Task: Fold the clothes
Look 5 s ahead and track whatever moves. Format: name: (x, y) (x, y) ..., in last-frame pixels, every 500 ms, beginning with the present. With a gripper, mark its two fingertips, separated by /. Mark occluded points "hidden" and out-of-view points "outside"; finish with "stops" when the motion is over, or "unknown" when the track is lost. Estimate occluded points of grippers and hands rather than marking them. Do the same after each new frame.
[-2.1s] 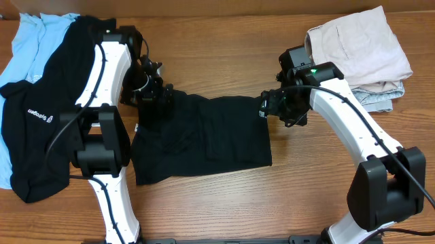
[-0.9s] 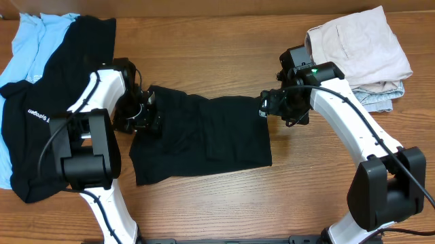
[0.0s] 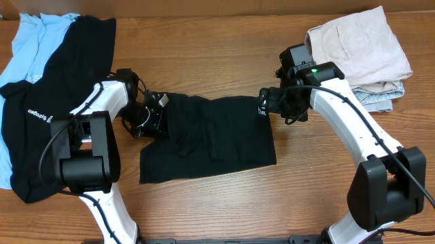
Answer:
black garment with white tag: (207, 137) (194, 131) (181, 125) (175, 119) (186, 122) (202, 128) (204, 128) (207, 128) (209, 127) stops
robot's left gripper: (168, 135)/(169, 135) (151, 127)/(151, 127) (139, 110)/(139, 110) (143, 94)/(143, 94) (179, 94)/(179, 94) (216, 106)/(216, 106) (223, 107)/(223, 107) (232, 108)/(234, 109) (224, 105)/(241, 111) (211, 76)/(241, 83) (153, 42)/(184, 38)
robot's right gripper: (258, 111)/(285, 115) (257, 111)/(282, 115) (254, 112)/(254, 112) (228, 127)/(228, 127) (223, 133)/(223, 133) (225, 132)/(225, 132) (225, 131)/(225, 131) (224, 129)/(225, 129) (254, 88)/(257, 92) (260, 89)/(266, 95) (218, 102)/(236, 96)

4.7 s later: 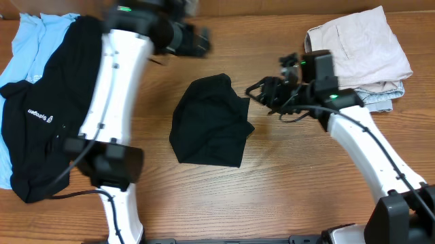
black garment with white tag: (211, 124) (211, 124) (211, 124) (212, 126) (220, 138) (222, 140) (222, 140) (223, 142) (224, 143) stops
robot's left gripper: (170, 45)/(202, 43) (156, 42)/(187, 40) (152, 42)/(184, 40) (151, 42)/(184, 40) (149, 41)/(182, 41) (149, 41)/(182, 41) (147, 40)/(180, 41) (146, 40)/(179, 41) (142, 40)/(176, 41) (138, 39)/(173, 40) (138, 37)/(172, 39)
robot's right gripper: (243, 94)/(255, 98) (217, 104)/(234, 97) (209, 110)/(224, 102) (213, 106)/(214, 106) (235, 146)/(237, 146) (224, 134)/(247, 131) (206, 131)/(228, 130) (222, 141)/(227, 141) (242, 162)/(243, 162) (243, 182)/(243, 182) (227, 136)/(244, 138)

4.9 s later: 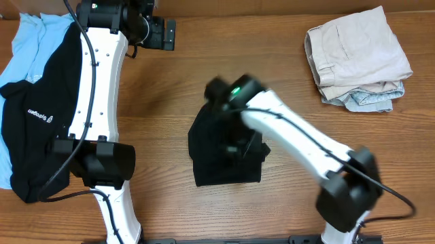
black garment with white tag: (226, 144) (226, 144) (227, 144) (236, 138) (241, 136) (242, 136) (242, 137) (242, 136) (241, 137) (241, 137) (246, 138)
robot's right gripper: (232, 153)/(241, 154) (230, 125)/(246, 125) (240, 126)/(255, 122) (272, 114)/(272, 114) (273, 119)/(296, 122) (244, 143)/(251, 142) (268, 176)/(268, 176) (254, 132)/(257, 132) (226, 125)/(243, 124) (219, 127)/(233, 126) (224, 132)/(225, 132)

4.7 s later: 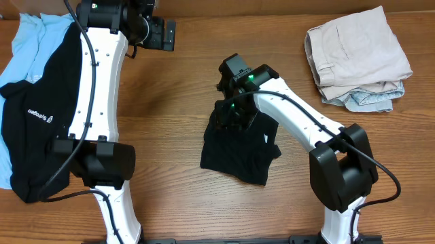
black garment with white tag: (241, 138) (249, 138) (258, 139) (262, 143) (266, 147) (262, 147) (248, 148) (246, 124) (282, 79) (336, 30) (349, 20)
robot's right gripper: (217, 127)/(229, 126) (229, 136)/(229, 136) (263, 135)/(264, 135) (271, 152)/(286, 157) (269, 135)/(301, 144) (265, 139)/(291, 148) (264, 149)/(265, 149) (257, 119)/(257, 119) (266, 68)/(266, 68) (350, 15)/(350, 15) (367, 10)/(367, 10)

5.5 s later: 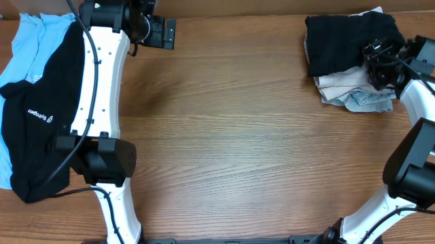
robot's right gripper: (363, 44)/(371, 68) (393, 48)/(410, 73) (405, 39)/outside (351, 115)/(385, 128) (354, 120)/(389, 136) (348, 101)/(390, 101) (320, 126)/(357, 119) (308, 137)/(343, 129) (302, 142)/(338, 132) stops

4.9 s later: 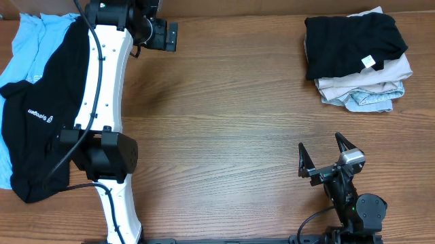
robot's left gripper: (140, 38)/(174, 41) (140, 38)/(174, 41) (136, 22)/(172, 26) (129, 73)/(167, 80) (128, 125)/(165, 132) (125, 141)/(162, 146) (117, 142)/(154, 145) stops

